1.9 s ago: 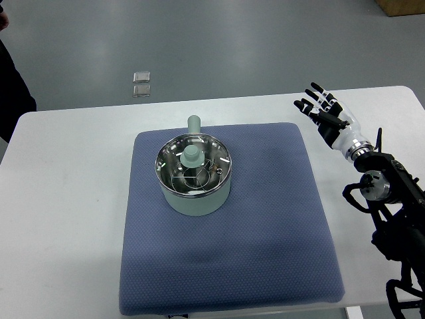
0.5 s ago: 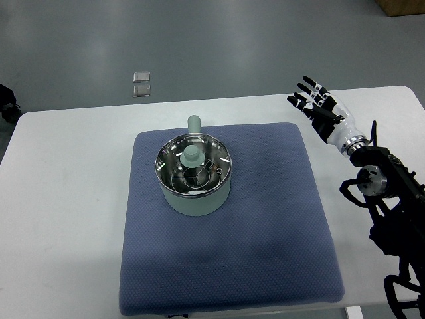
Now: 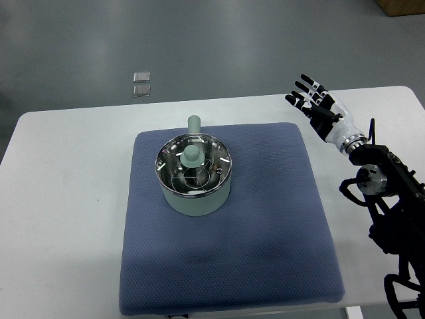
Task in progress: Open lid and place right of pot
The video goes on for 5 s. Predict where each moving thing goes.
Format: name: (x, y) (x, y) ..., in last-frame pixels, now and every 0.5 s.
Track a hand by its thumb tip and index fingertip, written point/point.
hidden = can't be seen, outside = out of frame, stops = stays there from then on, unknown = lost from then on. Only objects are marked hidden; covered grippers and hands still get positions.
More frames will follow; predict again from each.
white and black robot hand: (286, 97)/(302, 76) (276, 104)/(290, 80) (259, 110)/(271, 80) (237, 111)/(235, 72) (216, 111)/(199, 64) (194, 112)/(163, 57) (198, 145)/(150, 112) (209, 157)/(156, 136) (206, 158)/(164, 144) (204, 156)/(171, 147) (199, 156)/(172, 149)

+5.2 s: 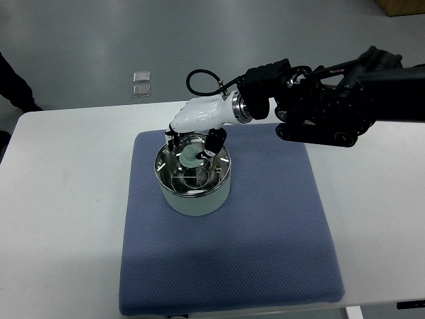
glass lid with green knob: (193, 163) (193, 163) (192, 163) (193, 162) (195, 158) (201, 135) (254, 118) (276, 157) (276, 168) stops
white and black robot hand: (197, 157)/(171, 150) (199, 158)/(175, 152) (197, 156)/(180, 154) (199, 155)/(182, 154) (202, 150)/(185, 149) (208, 126)/(190, 124) (262, 111)/(245, 106) (283, 151)/(268, 146) (285, 163)/(264, 154) (280, 149)/(251, 128) (273, 110)/(255, 81)

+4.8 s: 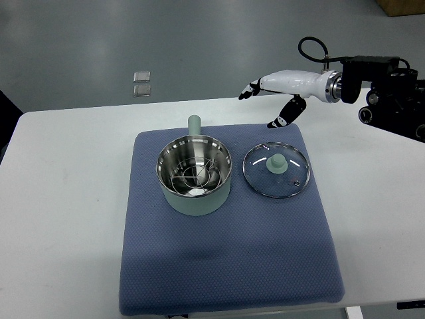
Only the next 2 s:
white and black robot hand: (268, 126)/(240, 98) (280, 88)/(278, 56) (290, 72)/(305, 43) (306, 85)/(323, 63) (321, 88)/(339, 69)

